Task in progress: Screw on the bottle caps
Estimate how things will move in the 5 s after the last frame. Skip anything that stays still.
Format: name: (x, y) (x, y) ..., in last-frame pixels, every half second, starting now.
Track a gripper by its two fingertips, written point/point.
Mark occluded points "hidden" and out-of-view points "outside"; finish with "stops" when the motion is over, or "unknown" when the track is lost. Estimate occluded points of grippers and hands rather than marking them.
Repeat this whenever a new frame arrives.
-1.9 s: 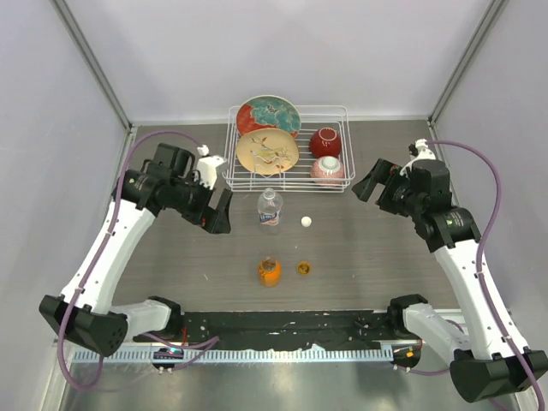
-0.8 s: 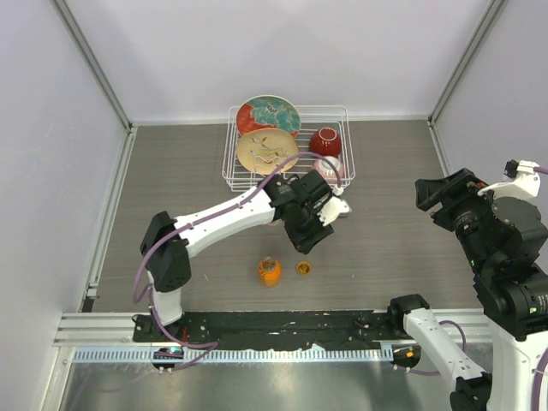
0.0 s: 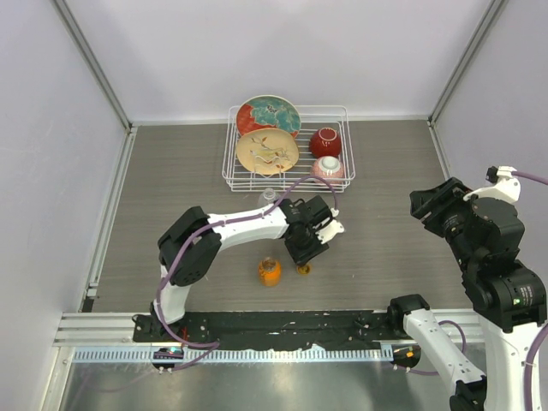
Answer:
orange bottle cap: (303, 268) (303, 268) (310, 263) (319, 192) (321, 188) (331, 186) (336, 181) (340, 181) (340, 182) stops
robot's left gripper: (298, 258)/(303, 267) (302, 264)/(304, 267) (309, 261)/(309, 261) (321, 184)/(321, 184) (318, 189)/(318, 189) (328, 187)/(328, 187) (332, 176)/(332, 176) (336, 178)/(336, 178) (337, 177)/(337, 177) (334, 177)/(337, 181) (280, 164)/(306, 199)
robot's right gripper: (413, 192)/(431, 202) (412, 191)/(430, 201) (411, 189)/(429, 200) (397, 169)/(411, 182) (344, 169)/(343, 187) (347, 162)/(337, 177) (344, 164)/(332, 180) (342, 165)/(330, 178) (339, 168)/(331, 177) (336, 172)/(331, 179) (335, 177)/(337, 183)

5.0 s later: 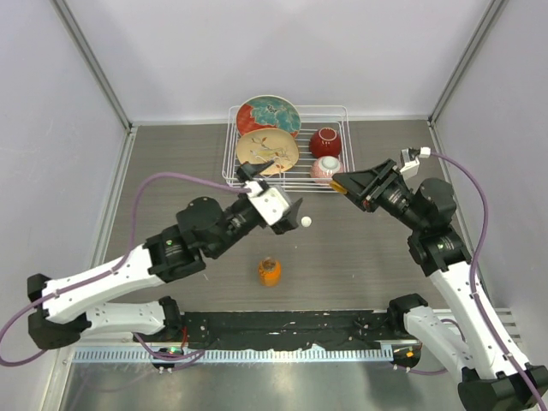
orange bottle cap: (338, 186) (342, 181) (348, 179) (348, 180) (355, 175) (358, 172) (360, 171) stops
orange juice bottle: (269, 271) (269, 271) (269, 271) (270, 271) (264, 262) (253, 273) (268, 279) stops
robot's left gripper: (276, 165)/(303, 199) (259, 245)/(272, 278) (260, 249)/(275, 277) (270, 258)/(277, 271) (276, 250)/(282, 262) (270, 266)/(273, 278) (285, 274)/(287, 287) (280, 267)/(286, 293) (277, 262)/(282, 292) (264, 261)/(266, 292) (256, 266)/(255, 296)
robot's right gripper: (335, 176)/(337, 183) (339, 172)/(343, 178) (344, 171)/(349, 176) (345, 172)/(350, 177) (352, 167)/(358, 171) (356, 164)/(363, 168) (358, 165)/(366, 169) (359, 166)/(368, 170) stops

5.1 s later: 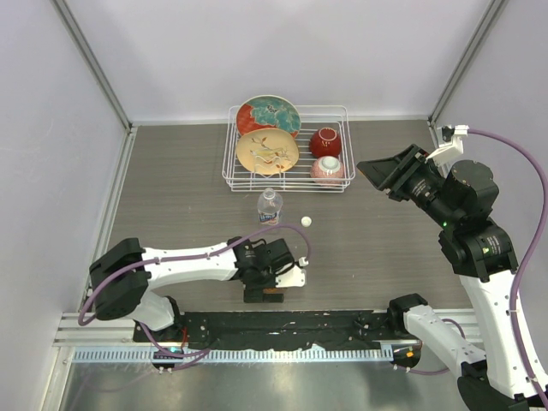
orange bottle cap: (363, 170) (364, 171) (364, 172) (364, 172) hidden hidden hidden hidden hidden (265, 209) (262, 213)
orange juice bottle: (270, 281) (270, 281) hidden hidden hidden (265, 236) (279, 239) (280, 241) (273, 241) (268, 239) (263, 233)
robot's left gripper: (255, 265)/(255, 296) (257, 269)/(256, 299) (256, 274)/(255, 300) (259, 276)/(258, 299) (278, 237)/(282, 262) (254, 232)/(261, 258) (277, 231)/(288, 255) (281, 238)/(292, 261) (278, 239)/(288, 262) (275, 239)/(285, 261) (270, 227)/(280, 249)
robot's right gripper: (361, 164)/(370, 168) (362, 165)/(371, 169) (362, 165)/(371, 169) (361, 165)/(370, 169) (358, 159)/(367, 163) (352, 160)/(362, 161) (337, 157)/(347, 155) (305, 178)/(315, 170) (273, 204)/(283, 193) (256, 208)/(265, 196) (251, 215)/(261, 202)

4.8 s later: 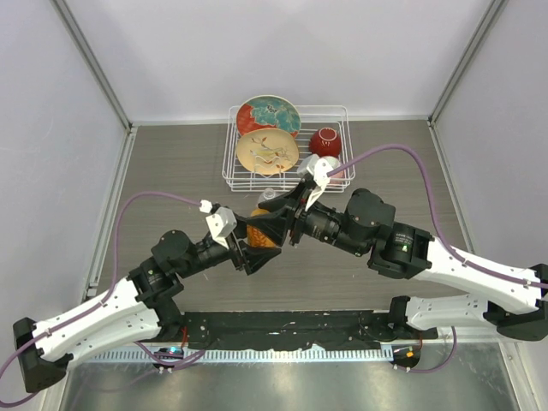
orange bottle cap: (259, 216) (266, 207) (261, 213) (262, 214) (263, 213) (266, 213) (264, 213) (261, 209) (261, 203) (257, 201) (244, 190)
orange juice bottle: (262, 232) (265, 235) (264, 235) (262, 235) (261, 236) (261, 236) (261, 235) (259, 230) (257, 222) (255, 219) (246, 208)
robot's left gripper: (270, 227)/(280, 248) (273, 233)/(282, 256) (272, 233)/(280, 256) (270, 231)/(278, 254) (270, 235)/(277, 258) (270, 235)/(277, 258) (269, 235)/(277, 258) (267, 229)/(277, 250) (261, 220)/(274, 239) (256, 217)/(271, 234) (249, 205)/(265, 221)
robot's right gripper: (250, 217)/(259, 205) (257, 207)/(267, 196) (251, 214)/(261, 202) (255, 215)/(264, 203) (252, 213)/(261, 202) (256, 214)/(265, 203) (252, 215)/(262, 204) (252, 210)/(263, 200) (253, 203)/(265, 195) (248, 202)/(263, 195) (239, 218)/(265, 201)

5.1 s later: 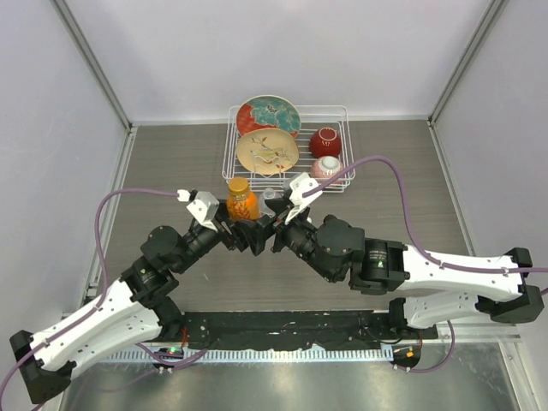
orange bottle cap: (239, 185) (249, 198) (251, 209) (243, 211) (252, 226) (253, 223) (254, 219) (253, 218) (252, 217) (251, 213) (247, 200)
orange juice bottle: (242, 203) (251, 217) (253, 228) (247, 231) (253, 246) (255, 243) (256, 240) (256, 239) (255, 238) (255, 234) (252, 220)
robot's left gripper: (248, 202)/(264, 217) (262, 216)/(273, 237) (270, 224)/(274, 250) (262, 230)/(266, 255) (270, 244)/(269, 269) (274, 244)/(272, 269) (272, 239)/(272, 264) (271, 239)/(271, 264) (271, 239)/(270, 264) (270, 237)/(271, 262) (263, 215)/(272, 235)
robot's right gripper: (238, 221)/(265, 201) (277, 217)/(300, 188) (273, 208)/(293, 172) (279, 215)/(280, 179) (266, 222)/(257, 187) (259, 231)/(247, 199) (256, 231)/(245, 206) (253, 229)/(243, 207) (248, 228)/(241, 208) (246, 225)/(241, 210) (238, 204)/(244, 191)

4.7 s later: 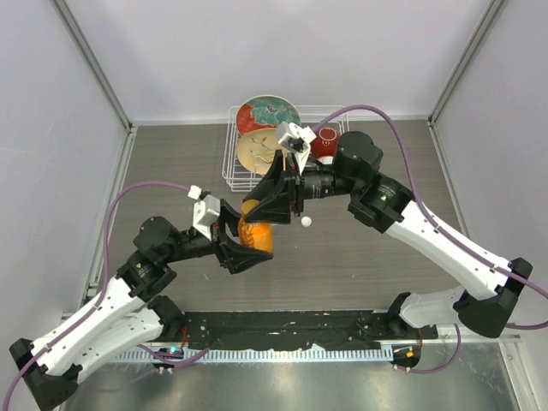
orange bottle cap: (251, 208) (244, 193) hidden (237, 187) (247, 223) (247, 252) (248, 252) (250, 249) (248, 233) hidden hidden
orange juice bottle: (255, 229) (249, 212) (249, 209) (245, 205) (251, 243) (249, 271) (250, 271) (251, 268) (254, 252) (252, 234) hidden
robot's left gripper: (269, 230)/(272, 253) (257, 208)/(269, 225) (253, 208)/(267, 223) (251, 203)/(265, 218) (271, 240)/(270, 265) (268, 273)/(254, 299) (269, 272)/(255, 299) (271, 268)/(258, 295) (273, 255)/(265, 282) (265, 216)/(274, 237) (259, 213)/(271, 232)
robot's right gripper: (244, 216)/(243, 203) (236, 194)/(246, 183) (240, 188)/(256, 183) (227, 197)/(262, 181) (254, 211)/(269, 176) (253, 261)/(244, 224) (247, 263)/(237, 233) (246, 259)/(240, 243) (243, 244)/(242, 227) (237, 209)/(250, 197) (245, 199)/(261, 194)

